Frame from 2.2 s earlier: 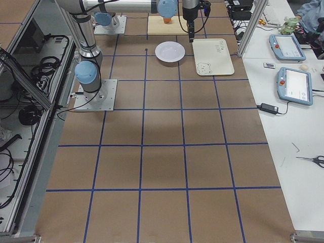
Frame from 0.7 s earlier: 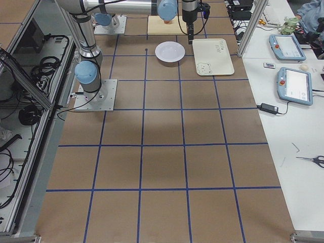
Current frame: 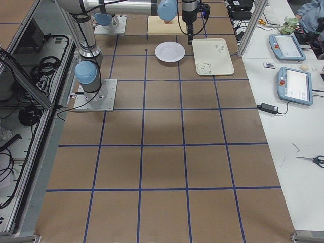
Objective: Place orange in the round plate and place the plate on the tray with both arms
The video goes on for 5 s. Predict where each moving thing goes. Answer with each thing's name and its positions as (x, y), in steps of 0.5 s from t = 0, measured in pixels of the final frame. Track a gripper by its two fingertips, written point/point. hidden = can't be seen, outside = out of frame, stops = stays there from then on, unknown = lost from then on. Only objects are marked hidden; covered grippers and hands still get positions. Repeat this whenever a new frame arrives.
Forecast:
orange: (167, 19) (167, 19) (167, 19) (167, 19) hidden hidden hidden hidden hidden (181, 21) (178, 34)
robot's left gripper: outside outside outside outside (168, 5)/(169, 10) (168, 11)/(168, 16) (167, 15)/(168, 20) (168, 16)/(169, 20) (177, 11)/(179, 15) (182, 20)/(185, 24) (177, 35)/(180, 39)

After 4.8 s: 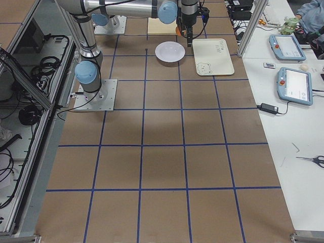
orange: (180, 30) (173, 41) (175, 49) stops
robot's left gripper: (179, 31)/(183, 34) (172, 41)/(175, 45) (171, 44)/(175, 48) (177, 35)/(181, 41) (183, 13)/(186, 19) outside/(184, 6) outside outside/(182, 0) outside/(182, 1) outside/(183, 0) outside
robot's right gripper: (189, 37)/(189, 47) (189, 37)/(189, 47) (189, 37)/(189, 48) (190, 36)/(190, 47) (190, 39)/(190, 51) (183, 48)/(182, 60) (173, 55)/(172, 66) (170, 54)/(168, 66) (169, 53)/(167, 65) (168, 54)/(167, 65) (169, 56)/(168, 62)

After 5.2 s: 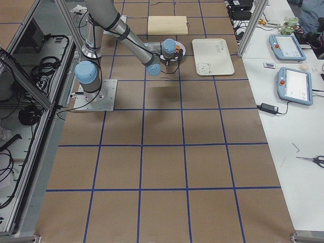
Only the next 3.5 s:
orange: (176, 49) (185, 46) (195, 42) (204, 39) (211, 45) (219, 52) stops
white round plate: (171, 51) (180, 48) (189, 45) (198, 42) (206, 48) (213, 53) stops
robot's right gripper: (169, 57)/(168, 61) (171, 56)/(171, 57) (178, 53)/(177, 54) (195, 50)/(195, 51) (208, 57)/(208, 57) (211, 60)/(210, 62) (217, 50)/(214, 61) (206, 36)/(205, 46)

